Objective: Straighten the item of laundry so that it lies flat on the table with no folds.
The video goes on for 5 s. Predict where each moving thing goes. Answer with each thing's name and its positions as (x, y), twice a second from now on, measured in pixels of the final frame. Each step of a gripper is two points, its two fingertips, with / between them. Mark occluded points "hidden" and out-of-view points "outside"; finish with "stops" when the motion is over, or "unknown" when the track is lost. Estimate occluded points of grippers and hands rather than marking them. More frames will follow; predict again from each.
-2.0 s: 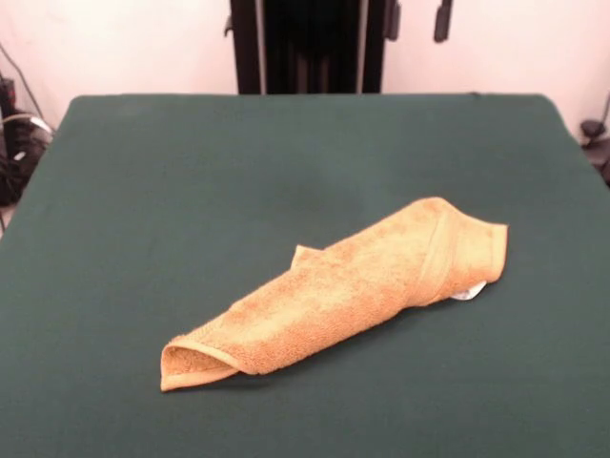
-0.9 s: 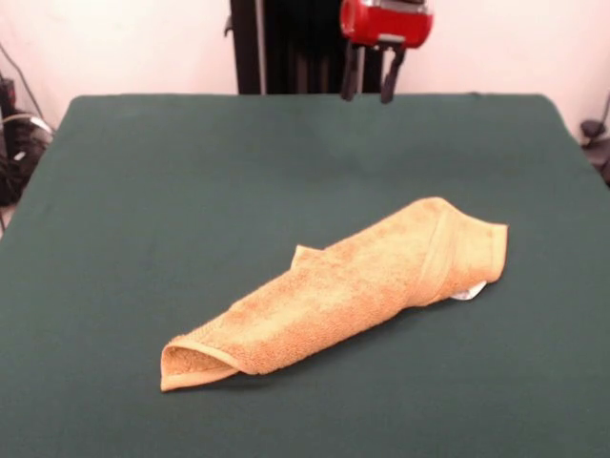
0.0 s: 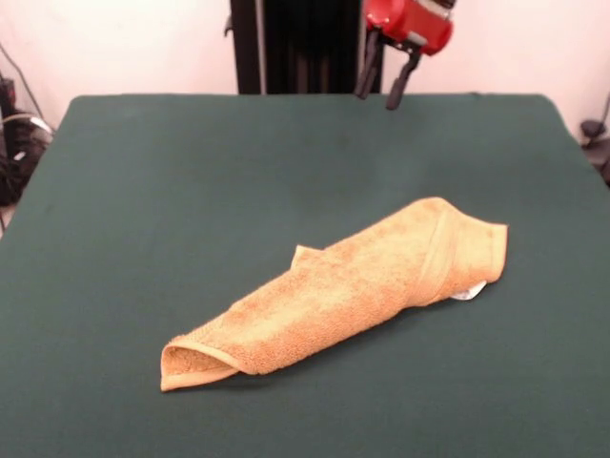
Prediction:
orange towel: (345, 289) (345, 289) (345, 289) (345, 289) (345, 289) (347, 289) (348, 290) (350, 290) (367, 293) (380, 304) (372, 309)
gripper: (386, 107)/(364, 99) (371, 112)/(353, 98) (331, 145)/(310, 131) (297, 190)/(271, 181) (338, 221)/(313, 218) (380, 233)/(356, 232) (382, 235)/(359, 234) (386, 235)/(367, 233) (412, 245)/(401, 241) (441, 264)/(441, 264) (417, 274)/(417, 274)

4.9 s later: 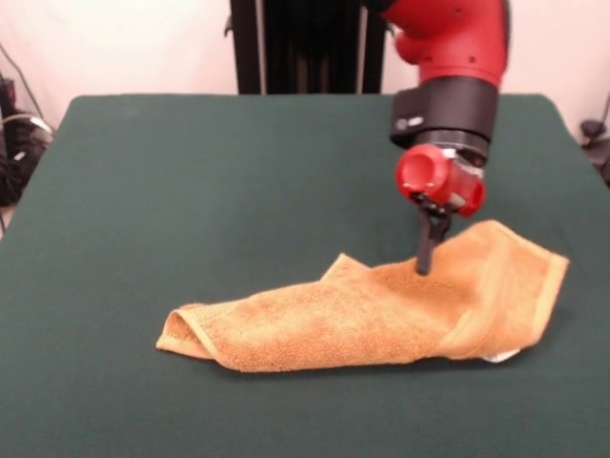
orange towel: (381, 311) (334, 300) (271, 288) (275, 259) (285, 209) (291, 169) (293, 121) (306, 83) (334, 139) (341, 158) (341, 158)
gripper: (426, 274)/(426, 274) (358, 266)/(358, 266) (297, 242)/(297, 242) (314, 210)/(314, 209) (319, 161)/(319, 161) (329, 109)/(329, 108) (326, 54)/(326, 54) (324, 9)/(324, 9) (342, 9)/outside outside (307, 13)/outside

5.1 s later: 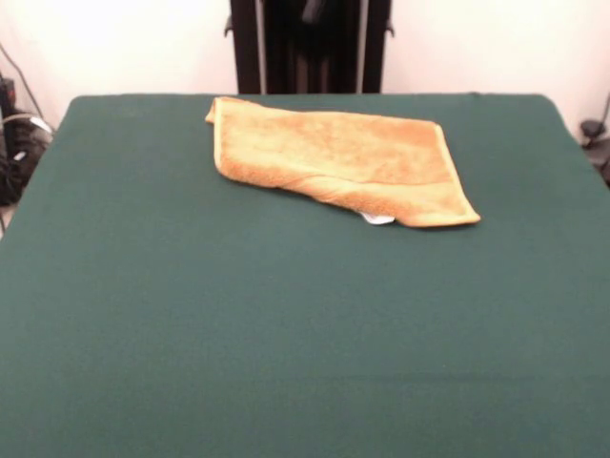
gripper: (303, 21)/(268, 5) (275, 99)/(237, 90) (246, 154)/(209, 152) (301, 169)/(270, 175) (370, 146)/(341, 157) (381, 137)/(351, 150) (363, 148)/(332, 161) (319, 184)/(288, 195) (317, 204)/(286, 215) (317, 202)/(288, 213) (330, 193)/(302, 206)

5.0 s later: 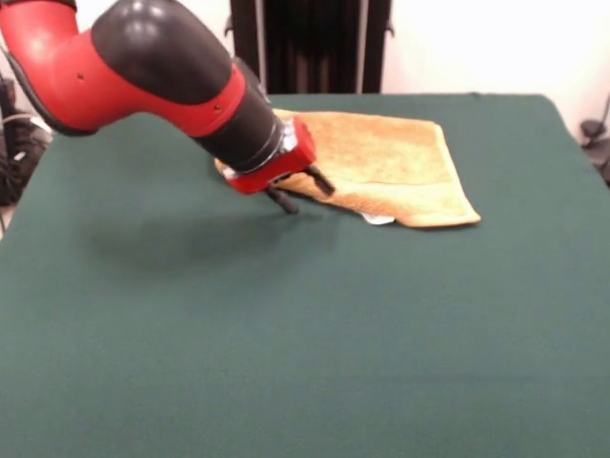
orange towel: (341, 158) (342, 158) (342, 158) (338, 163) (326, 181) (303, 224) (278, 263) stops
gripper: (330, 193)/(302, 206) (360, 180)/(333, 194) (360, 182)/(334, 196) (343, 196)/(343, 196) (313, 221)/(313, 221) (277, 231)/(277, 231) (279, 230)/(244, 236) (272, 237)/(235, 242) (266, 237)/(224, 244) (241, 252)/(199, 262) (270, 264)/(233, 276)

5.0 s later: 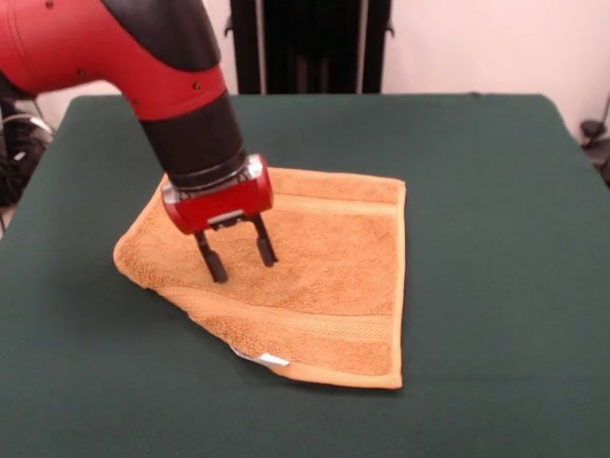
gripper: (270, 264)/(233, 276) (287, 258)/(252, 272) (295, 248)/(261, 262) (305, 251)/(271, 265) (321, 248)/(285, 262) (353, 221)/(319, 237) (356, 218)/(325, 234) (356, 221)/(326, 237) stops

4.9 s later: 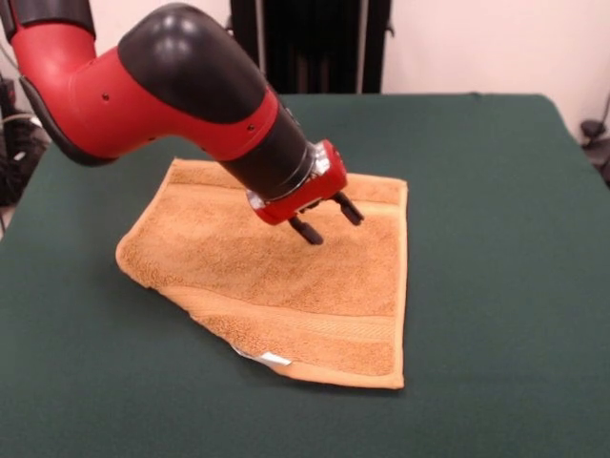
orange towel: (280, 263) (281, 263) (282, 263) (284, 263) (285, 263) (287, 263) (287, 263) (287, 263) (289, 261) stops
gripper: (358, 223)/(328, 238) (358, 223)/(328, 238) (360, 223)/(330, 238) (362, 223)/(332, 238) (365, 223)/(334, 238) (369, 222)/(337, 237) (370, 224)/(339, 238) (370, 224)/(339, 238) (374, 221)/(342, 234) (441, 159)/(413, 175) (477, 110)/(451, 127)

